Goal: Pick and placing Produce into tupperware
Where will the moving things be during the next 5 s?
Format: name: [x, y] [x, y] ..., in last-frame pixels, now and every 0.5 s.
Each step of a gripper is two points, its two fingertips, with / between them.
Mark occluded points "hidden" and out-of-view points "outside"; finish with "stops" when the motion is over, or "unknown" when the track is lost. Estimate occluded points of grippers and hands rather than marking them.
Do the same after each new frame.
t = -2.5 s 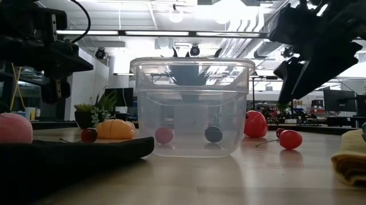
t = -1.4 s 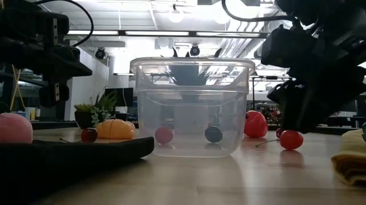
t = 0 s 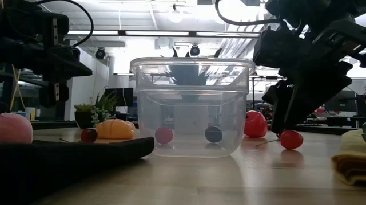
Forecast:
bright red cherry: [291, 140] [291, 140] [291, 139] [287, 139] [285, 138] [283, 138] [282, 138] [281, 138] [281, 126] [280, 114] [275, 40]
robot's right gripper: [286, 127]/[273, 133] [290, 129]/[277, 135] [290, 130]/[274, 136] [286, 136]/[272, 138] [281, 133]/[268, 135] [283, 145]/[270, 146] [279, 146]/[269, 145] [279, 146]/[270, 146] [279, 147]/[273, 147] [280, 116]/[275, 119] [268, 32]/[265, 43]

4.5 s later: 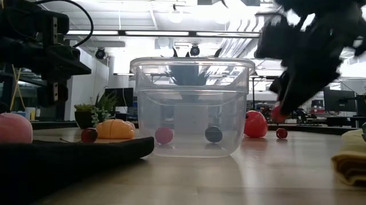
bright red cherry: [280, 114] [275, 40] hidden hidden hidden hidden hidden [189, 22] [188, 34] [190, 58] [197, 93]
robot's right gripper: [280, 116]/[275, 119] [268, 32]/[265, 43] outside outside outside outside outside [195, 19]/[194, 26] [183, 22]/[182, 30] [193, 61]/[193, 67] [196, 94]/[196, 100]

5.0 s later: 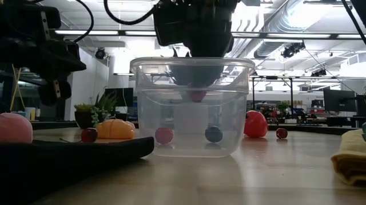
bright red cherry: [197, 93] [192, 104] [201, 121] [215, 137] stops
robot's left gripper: [86, 69]/[86, 69] [83, 68]/[83, 68] [82, 67]/[82, 67] [81, 66]/[81, 66] [80, 66]/[80, 65] [80, 66]/[80, 65] [77, 64]/[77, 64] [75, 63]/[75, 63] [72, 61]/[72, 61] [70, 60]/[70, 60] [67, 59]/[67, 59]
robot's right gripper: [196, 94]/[196, 100] [190, 101]/[191, 106] [188, 99]/[191, 108] [166, 44]/[172, 58] [201, 15]/[207, 24] [274, 13]/[281, 21] outside outside outside outside [361, 63]/outside

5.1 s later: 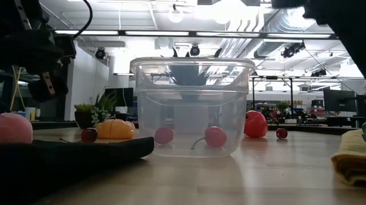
robot's left gripper: [63, 57]/[63, 56] [38, 46]/[38, 46] stops
robot's right gripper: outside [340, 45]/outside [346, 71]/outside [349, 90]/outside [359, 109]/outside [362, 108]/outside [361, 107]/outside [364, 106]/outside [363, 108]/outside [360, 124]/outside outside

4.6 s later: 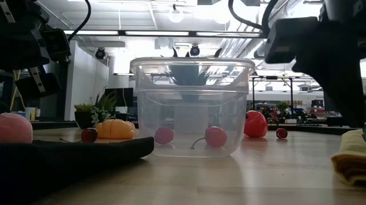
green bell pepper: [365, 132] hidden hidden hidden hidden [361, 62] [355, 19] hidden hidden hidden hidden
robot's left gripper: [37, 46]/[37, 46] [37, 46]/[37, 46] [37, 46]/[37, 46] [37, 46]/[37, 46] [37, 46]/[37, 46] [37, 46]/[37, 46] [39, 47]/[39, 47] [49, 51]/[49, 51] [58, 54]/[58, 54] [61, 56]/[61, 56] [63, 56]/[63, 56]
robot's right gripper: [359, 132]/outside outside outside outside outside [363, 55]/outside outside outside outside outside/[207, 13] [185, 1]/[198, 28]

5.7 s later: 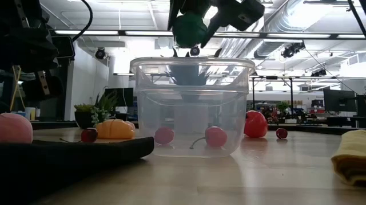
green bell pepper: [189, 30] [187, 46] [187, 60] [187, 74] [188, 81] [192, 93] [200, 116] [204, 125] stops
robot's left gripper: [57, 54]/[57, 54] [54, 53]/[54, 52] [51, 51]/[51, 51] [49, 51]/[49, 51] [49, 51]/[49, 51] [49, 51]/[49, 50] [49, 51]/[49, 51] [47, 50]/[47, 50] [46, 49]/[46, 49] [38, 47]/[38, 46] [38, 47]/[38, 47]
robot's right gripper: [173, 31]/[200, 45] [168, 51]/[199, 62] [169, 63]/[199, 72] [171, 84]/[202, 91] [172, 91]/[204, 97] [169, 91]/[205, 98] [169, 90]/[206, 98] [168, 53]/[200, 62] [189, 25]/[217, 32] [193, 6]/[220, 16] [273, 22]/[299, 24]

